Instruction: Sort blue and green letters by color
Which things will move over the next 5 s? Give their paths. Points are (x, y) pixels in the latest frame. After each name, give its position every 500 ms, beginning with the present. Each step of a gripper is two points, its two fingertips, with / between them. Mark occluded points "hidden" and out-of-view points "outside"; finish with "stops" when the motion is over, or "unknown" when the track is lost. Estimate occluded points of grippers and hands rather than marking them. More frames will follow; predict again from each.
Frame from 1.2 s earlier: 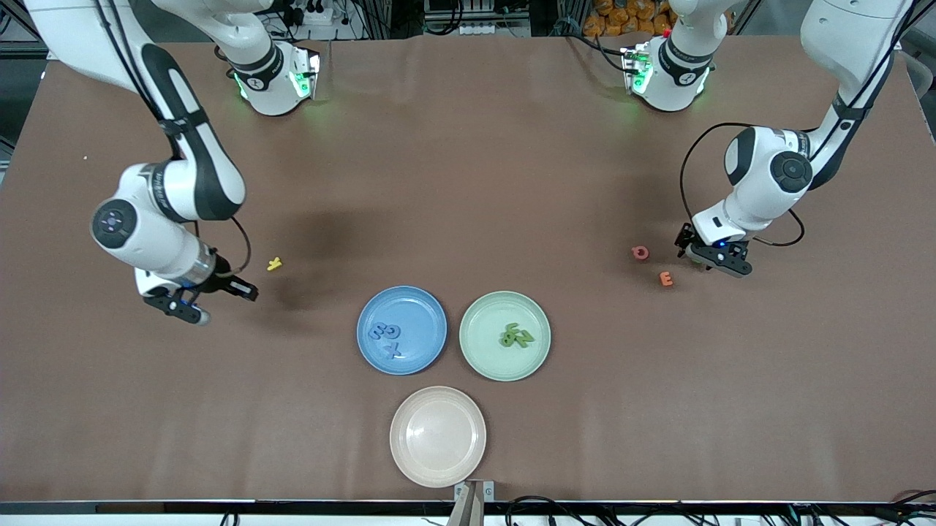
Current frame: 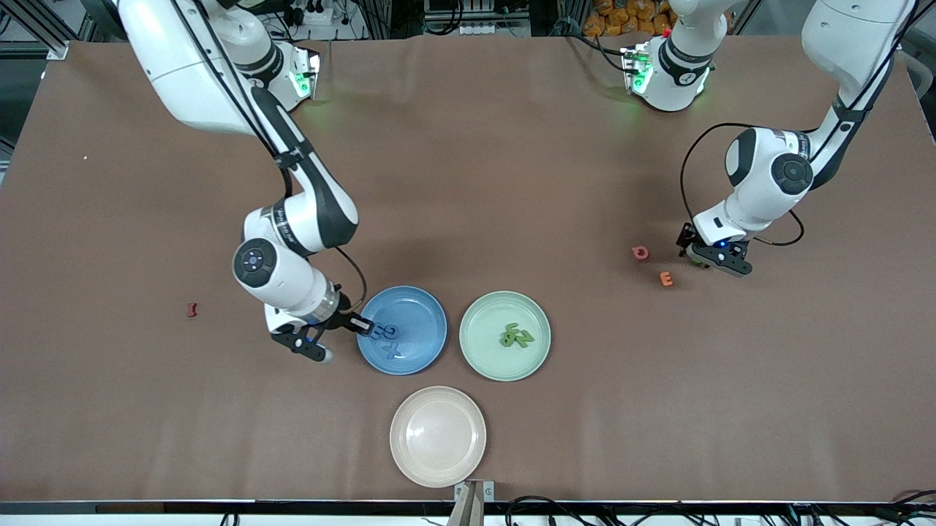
small green letter: hidden hidden hidden hidden hidden hidden (673, 291) (619, 311) (564, 331) (518, 349) (516, 358)
robot's left gripper: (682, 255)/(706, 265) (684, 255)/(706, 264) (684, 255)/(704, 263) (690, 257)/(701, 262) (690, 257)/(701, 262) (695, 271)/(707, 276) (663, 290)/(675, 295) (577, 306)/(590, 309) (532, 336)/(544, 338) (513, 340)/(540, 341) (553, 339)/(598, 337)
robot's right gripper: (356, 326)/(368, 332) (378, 323)/(391, 329) (367, 318)/(398, 335) (297, 335)/(333, 346) (215, 341)/(255, 346) (133, 320)/(182, 319) (84, 285)/(141, 286) (57, 239)/(116, 248) (17, 198)/(80, 207) (60, 213)/(116, 221) (57, 212)/(114, 220)

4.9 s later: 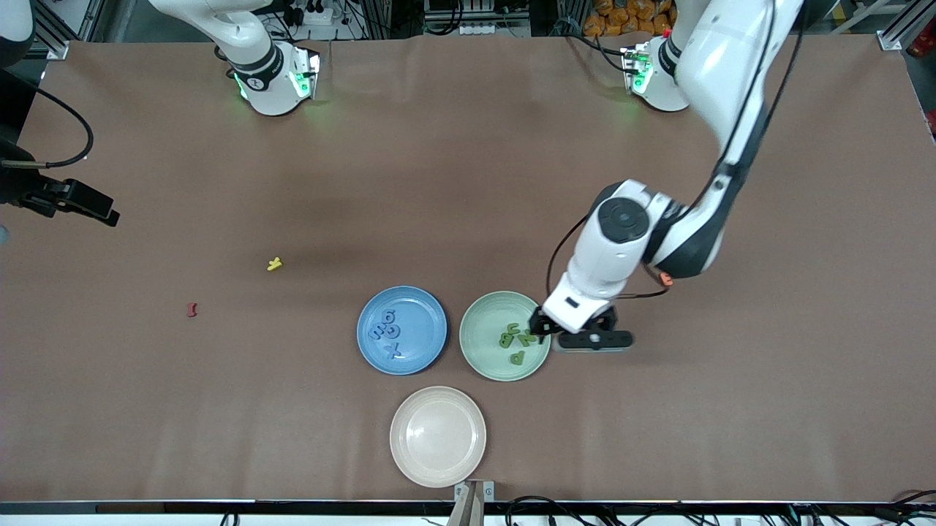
robot's left gripper: (539, 340)/(583, 339) (649, 321)/(701, 310) (746, 270)/(804, 257) (801, 238)/(862, 224) (799, 230)/(855, 220) (761, 235)/(817, 227) (777, 208)/(833, 199) stops

